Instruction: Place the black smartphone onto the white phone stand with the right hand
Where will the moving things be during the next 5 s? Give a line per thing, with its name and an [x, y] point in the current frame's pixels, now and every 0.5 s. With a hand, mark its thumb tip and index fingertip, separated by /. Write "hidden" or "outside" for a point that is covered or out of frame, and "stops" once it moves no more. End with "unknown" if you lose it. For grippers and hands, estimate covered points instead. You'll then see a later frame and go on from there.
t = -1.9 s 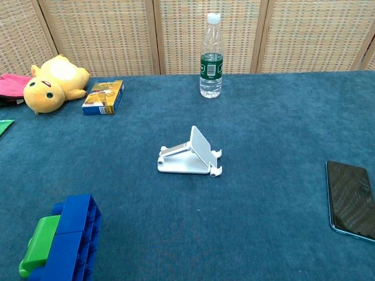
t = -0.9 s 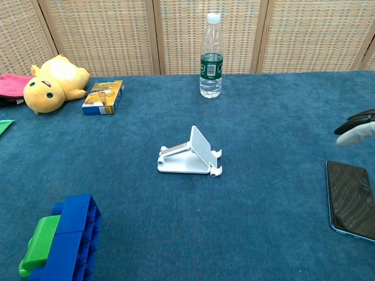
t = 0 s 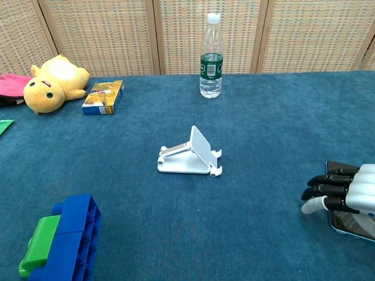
black smartphone: [352, 200] [360, 198] [372, 179] [374, 171] [374, 170] [374, 170] [374, 170] [374, 170] [374, 172] [374, 164] [349, 119]
right robot hand: [374, 234]/[304, 210] [374, 239]/[335, 221] outside outside outside [374, 179]/[359, 136] [374, 182]/[356, 141] [374, 185]/[366, 152] [374, 186]/[371, 157] [374, 177]/[366, 145] [337, 128]/[328, 93]

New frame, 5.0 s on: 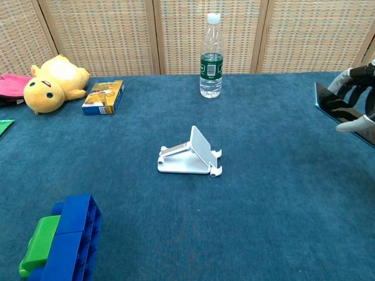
black smartphone: [349, 119] [293, 100] [241, 108] [206, 115] [198, 120] [195, 127] [196, 132] stops
right robot hand: [337, 128]/[328, 93] [283, 98]/[278, 73] [230, 112]/[230, 80] [195, 121]/[197, 87] [186, 127]/[190, 94] [183, 135]/[186, 100] [184, 142]/[187, 107] [190, 153]/[188, 112] [192, 153]/[188, 106] [220, 142]/[211, 86] outside

